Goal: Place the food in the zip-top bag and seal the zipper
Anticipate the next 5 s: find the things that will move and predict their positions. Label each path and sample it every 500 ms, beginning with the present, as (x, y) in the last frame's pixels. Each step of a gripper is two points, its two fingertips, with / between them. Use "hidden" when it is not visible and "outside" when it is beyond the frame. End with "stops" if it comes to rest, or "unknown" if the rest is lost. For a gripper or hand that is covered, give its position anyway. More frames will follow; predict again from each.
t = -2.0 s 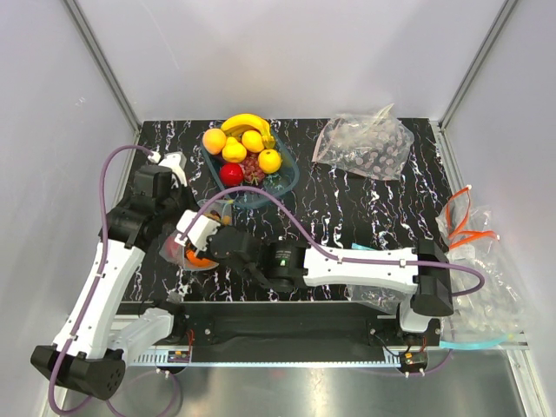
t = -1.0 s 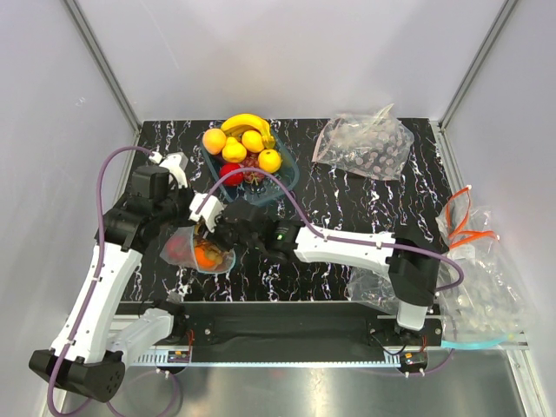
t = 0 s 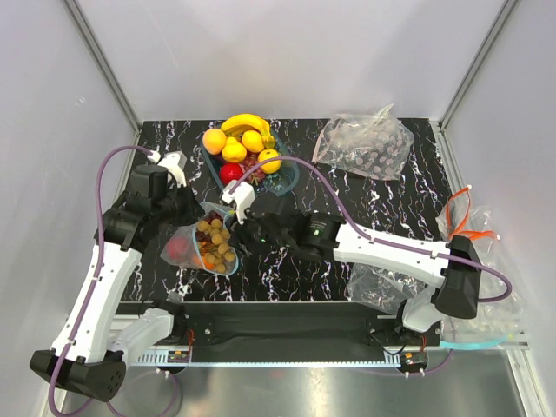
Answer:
clear zip-top bag with blue zipper: (202, 241) (202, 240) (205, 238) (218, 240) (230, 242) (238, 241) (239, 243) (236, 248) (237, 246) stops
bunch of tan longans: (215, 243) (214, 243) (218, 241) (219, 231) (223, 222) (242, 219) (238, 223) (226, 230) (234, 235) stops
deep orange tangerine: (204, 258) (204, 258) (204, 256) (215, 254) (226, 253) (234, 252) stops
red-yellow nectarine: (177, 248) (177, 248) (178, 250) (204, 265) (227, 278) (234, 278) (247, 277) stops
dark purple grapes: (209, 222) (209, 222) (209, 222) hidden hidden hidden hidden hidden hidden (242, 228) (247, 229)
robot's left gripper: (203, 211)/(203, 211) (202, 211)/(202, 211) (200, 210)/(200, 210) (193, 207)/(194, 206) (198, 208)/(198, 207) (202, 206)/(202, 206) (196, 197)/(197, 197) (214, 210)/(222, 211) (231, 221)/(239, 222) (218, 224)/(223, 225) (192, 211)/(213, 211)
robot's right gripper: (229, 242)/(236, 233) (231, 256)/(238, 249) (238, 247)/(238, 247) (234, 223)/(234, 223) (239, 230)/(239, 230) (268, 227)/(268, 227) (256, 218)/(256, 218) (249, 237)/(249, 237) (253, 232)/(253, 232) (262, 223)/(262, 223) (268, 222)/(268, 222)

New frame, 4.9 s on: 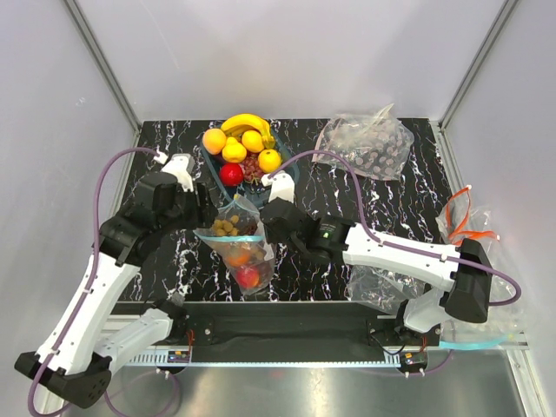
clear zip-top bag with blue zipper: (239, 243) (241, 242) (191, 215) (205, 231) (199, 229) stops
bright red apple: (231, 175) (231, 175) (231, 175) (231, 175) (231, 175) (231, 175) (231, 175) (230, 172) (235, 172) (248, 165) (231, 179)
bunch of tan longans: (232, 233) (232, 233) (195, 218) (212, 231) (204, 230) (200, 231) stops
deep orange tangerine: (237, 255) (238, 255) (171, 225) (187, 239) (183, 238) stops
red-yellow nectarine: (248, 277) (248, 277) (171, 247) (188, 261) stops
dark purple grapes: (247, 229) (248, 228) (183, 199) (205, 219) (199, 218) (195, 217) stops
pale orange peach: (215, 141) (215, 141) (215, 141) (215, 141) (215, 141) (215, 141) (215, 141) (214, 138) (214, 140) (219, 155) (219, 155)
yellow pear: (234, 150) (234, 150) (234, 150) (234, 150) (234, 150) (234, 150) (233, 150) (232, 147) (233, 149) (242, 155) (244, 155)
robot's left gripper: (196, 210)/(216, 211) (202, 222)/(204, 222) (173, 195)/(173, 195) (192, 214)/(192, 214) (183, 210)/(183, 210) (172, 208)/(172, 208) (174, 208)/(174, 208) (175, 207)/(175, 207) (177, 207)/(177, 207) stops
robot's right gripper: (267, 222)/(267, 222) (271, 220)/(271, 220) (228, 208)/(228, 208) (233, 217)/(233, 217) (250, 203)/(258, 201) (245, 171)/(270, 170) (230, 164)/(252, 175) (227, 164)/(245, 180) (237, 170)/(251, 180) (247, 159)/(263, 165) (232, 179)/(250, 175)

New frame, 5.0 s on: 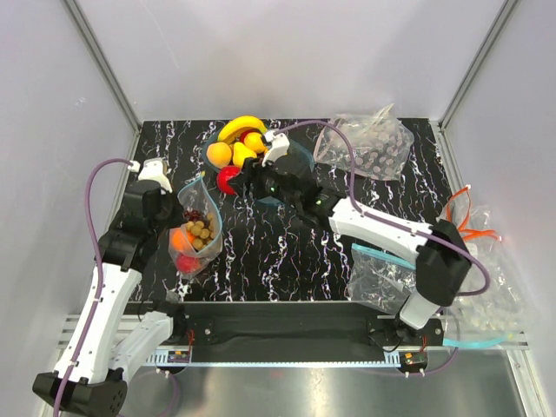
clear zip-top bag with blue zipper: (195, 228) (196, 228) (198, 229) (198, 229) (211, 231) (255, 246) (274, 254) (266, 252) (263, 249) stops
bright red apple: (229, 180) (206, 209) (207, 227) (211, 232) (220, 235) (246, 242) (254, 246) (245, 248) (241, 247) stops
bunch of tan longans: (199, 233) (201, 234) (201, 236) (201, 236) (213, 241) (266, 257) (288, 264) (275, 263) stops
deep orange tangerine: (182, 239) (182, 239) (183, 239) (183, 239) (197, 241) (248, 255) (272, 266) (264, 267) stops
red-yellow nectarine: (187, 262) (188, 262) (188, 262) (188, 262) (202, 264) (256, 280) (278, 290) (265, 288) stops
dark purple grapes: (194, 217) (193, 217) (193, 217) (193, 217) (208, 219) hidden hidden hidden hidden hidden hidden
robot's left gripper: (181, 207)/(181, 207) (180, 206)/(180, 206) (179, 206)/(179, 206) (180, 207)/(180, 207) (188, 206)/(188, 206) (244, 217)/(244, 217) (258, 226)/(259, 226) (252, 220)/(252, 220) (249, 218)/(249, 218) stops
robot's right gripper: (230, 181)/(247, 177) (208, 212)/(224, 201) (199, 221)/(222, 203) (221, 216)/(238, 207) (229, 221)/(229, 221) (259, 219)/(259, 219) (257, 232)/(268, 227) (291, 199)/(302, 196) (283, 216)/(293, 210) (269, 199)/(278, 192) (265, 202)/(269, 197)

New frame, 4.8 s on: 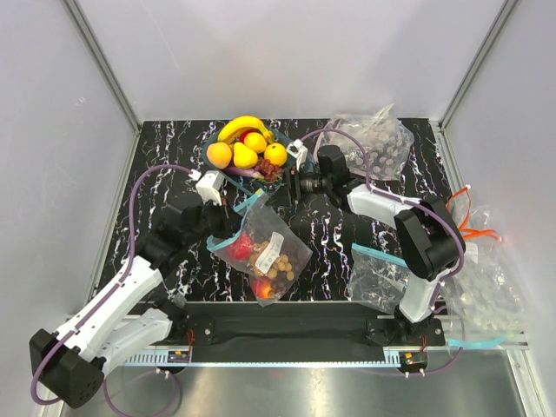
robot's left gripper: (246, 220)/(246, 220) (239, 215)/(239, 215) (223, 200)/(246, 200) (242, 201)/(257, 203) (251, 210)/(251, 210) (234, 210)/(250, 211) (238, 185)/(255, 188) (251, 177)/(263, 183) (261, 184)/(270, 189) (266, 190)/(273, 194) (270, 193)/(275, 196)
robot's right gripper: (266, 204)/(273, 198) (265, 200)/(265, 200) (267, 201)/(267, 201) (264, 204)/(269, 195) (260, 207)/(265, 200) (257, 204)/(257, 204) (258, 208)/(258, 208) (263, 209)/(263, 209) (265, 208)/(265, 208) (269, 206)/(269, 206) (271, 203)/(271, 203)

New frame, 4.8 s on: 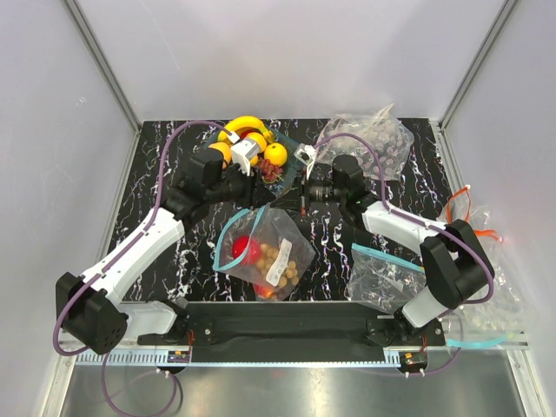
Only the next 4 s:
clear zip-top bag with blue zipper: (264, 250) (266, 247) (268, 244) (278, 227) (294, 212) (312, 204) (313, 202) (302, 201) (291, 199)
bright red apple: (246, 250) (248, 246) (251, 242) (260, 232) (274, 221) (291, 210) (292, 209) (282, 210) (271, 211)
bunch of tan longans: (277, 265) (279, 261) (280, 257) (287, 240) (298, 224) (314, 216) (315, 215) (308, 216) (301, 217)
deep orange tangerine: (267, 269) (269, 261) (271, 252) (276, 229) (288, 210) (304, 202) (306, 203) (298, 208) (289, 214)
red-yellow nectarine: (265, 288) (266, 282) (267, 277) (269, 257) (276, 239) (288, 227) (290, 226) (289, 230) (287, 234)
robot's left gripper: (269, 192)/(275, 196) (273, 195)/(273, 195) (277, 196)/(277, 196) (276, 195)/(277, 195) (279, 197)/(279, 197) (276, 198)/(276, 198) (269, 198)/(270, 198) (238, 190)/(254, 192) (206, 188)/(237, 189)
robot's right gripper: (271, 204)/(271, 204) (273, 202)/(273, 202) (281, 196)/(281, 196) (293, 188)/(293, 188) (328, 173)/(328, 173) (354, 171)/(354, 171) (359, 167)/(372, 173) (351, 167)/(372, 174) (347, 167)/(368, 173)

